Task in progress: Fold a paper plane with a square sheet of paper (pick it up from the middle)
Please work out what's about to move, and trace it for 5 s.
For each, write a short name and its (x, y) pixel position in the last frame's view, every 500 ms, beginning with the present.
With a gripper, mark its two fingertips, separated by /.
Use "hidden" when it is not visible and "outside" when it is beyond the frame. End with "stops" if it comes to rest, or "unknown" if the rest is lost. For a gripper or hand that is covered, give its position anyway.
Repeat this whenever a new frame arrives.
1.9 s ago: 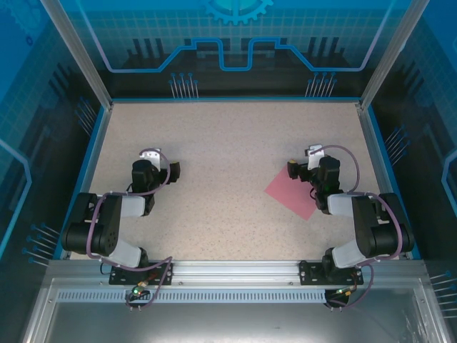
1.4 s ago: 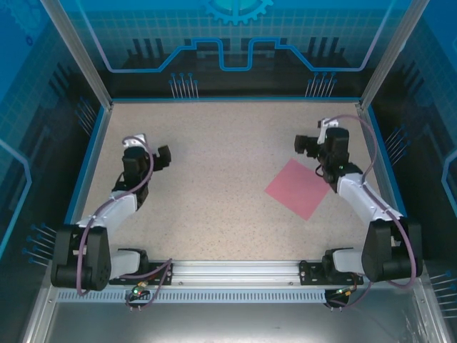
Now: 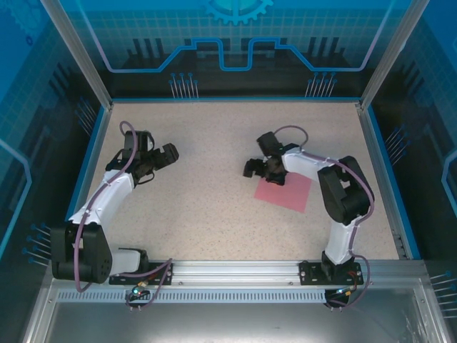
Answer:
pink sheet of paper: (284, 184) (261, 189) (261, 189) (261, 189) (261, 189) (261, 189) (261, 189) (262, 188) (252, 188) (240, 188) (231, 188)
robot's left gripper: (151, 163)/(173, 153) (156, 166)/(176, 155) (162, 166)/(182, 155) (162, 168)/(183, 157) (163, 169)/(183, 158) (163, 169)/(183, 159) (163, 169)/(183, 158) (163, 169)/(183, 158) (164, 170)/(184, 159) (182, 177)/(198, 164) (195, 181)/(210, 169)
robot's right gripper: (249, 176)/(271, 182) (228, 186)/(252, 186) (249, 184)/(272, 182) (248, 191)/(270, 187) (250, 191)/(269, 188) (251, 191)/(268, 188) (249, 191)/(272, 187) (251, 192)/(270, 189) (255, 190)/(265, 189) (216, 186)/(221, 187) (229, 188)/(240, 190)

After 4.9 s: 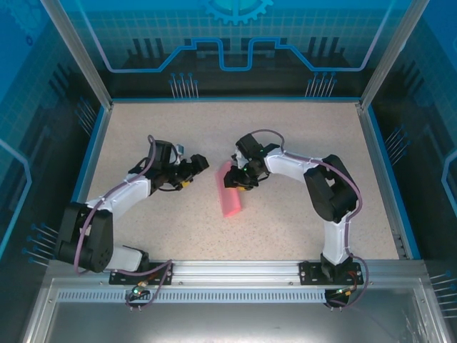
pink sheet of paper: (230, 188) (233, 189) (237, 191) stops
robot's left gripper: (192, 179)/(208, 167) (206, 186)/(218, 176) (220, 187)/(225, 183) (228, 185)/(228, 185) (230, 185)/(231, 185) (229, 187)/(229, 187) (229, 187)/(229, 187) (228, 187)/(228, 187) (227, 177)/(229, 176) stops
robot's right gripper: (226, 188)/(235, 189) (237, 190)/(251, 191) (239, 190)/(253, 189) (238, 192)/(252, 191) (238, 192)/(252, 191) (236, 191)/(249, 191) (242, 189)/(253, 191) stops

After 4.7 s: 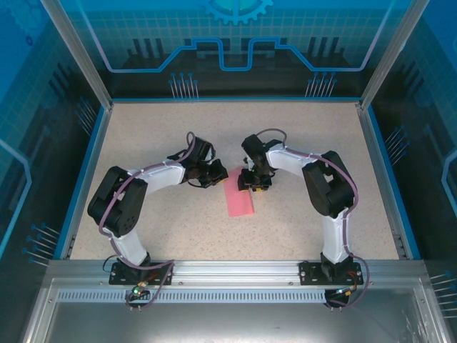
robot's left gripper: (226, 179)/(227, 178) (226, 180)/(227, 179) (225, 182)/(226, 181) (226, 184)/(227, 184) (228, 186)/(229, 186) (229, 189)/(229, 189) (228, 192)/(228, 192) stops
robot's right gripper: (243, 192)/(254, 192) (243, 192)/(255, 192) (243, 193)/(255, 192) (243, 193)/(255, 193) (243, 194)/(255, 193) (243, 194)/(255, 193) (242, 192)/(255, 192) (243, 180)/(250, 181) (235, 188)/(235, 188) (237, 189)/(237, 189) (254, 186)/(254, 186)

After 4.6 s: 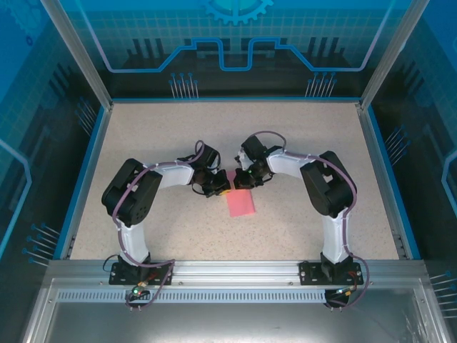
robot's right gripper: (237, 189)/(237, 189) (257, 184)/(257, 184) (235, 183)/(235, 183) (250, 176)/(250, 176) (234, 174)/(234, 174) (243, 171)/(243, 171) (247, 169)/(247, 169) (244, 194)/(244, 194) (252, 202)/(252, 202) (247, 192)/(247, 192) (242, 202)/(242, 202)

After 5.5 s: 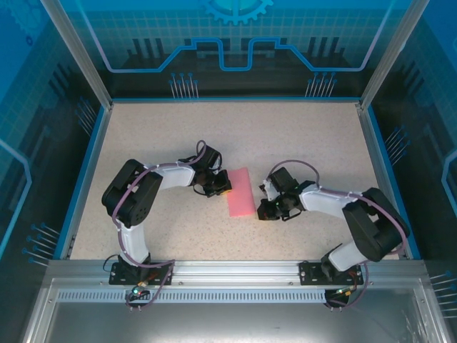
robot's left gripper: (227, 193)/(228, 193) (226, 186)/(226, 186) (225, 181)/(225, 181) (225, 194)/(226, 193) (238, 210)/(239, 210) (238, 213)/(238, 212) (242, 209)/(242, 209) (240, 209)/(241, 209) stops
robot's right gripper: (259, 217)/(259, 217) (239, 180)/(239, 180) (243, 184)/(243, 184) (240, 199)/(240, 199) (247, 200)/(247, 200) (244, 203)/(244, 203) (244, 204)/(244, 204) (243, 203)/(243, 203) (243, 203)/(243, 203) (249, 200)/(249, 200) (268, 185)/(268, 185)

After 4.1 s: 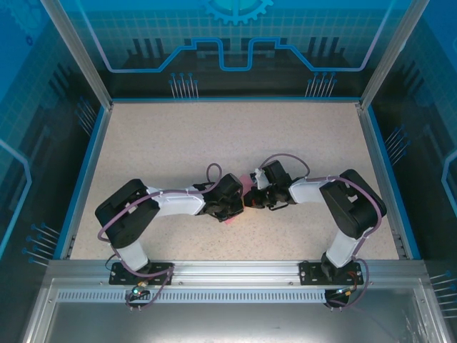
robot's left gripper: (239, 212)/(239, 212) (238, 212)/(238, 212) (236, 210)/(237, 210) (229, 204)/(229, 204) (240, 196)/(240, 196) (237, 203)/(238, 203) (233, 203)/(234, 203) (215, 203)/(215, 203) (203, 205)/(203, 204) (227, 200)/(228, 200) (234, 200)/(234, 200)
robot's right gripper: (244, 204)/(244, 204) (253, 197)/(253, 197) (271, 180)/(271, 180) (248, 191)/(248, 191) (249, 195)/(249, 195) stops

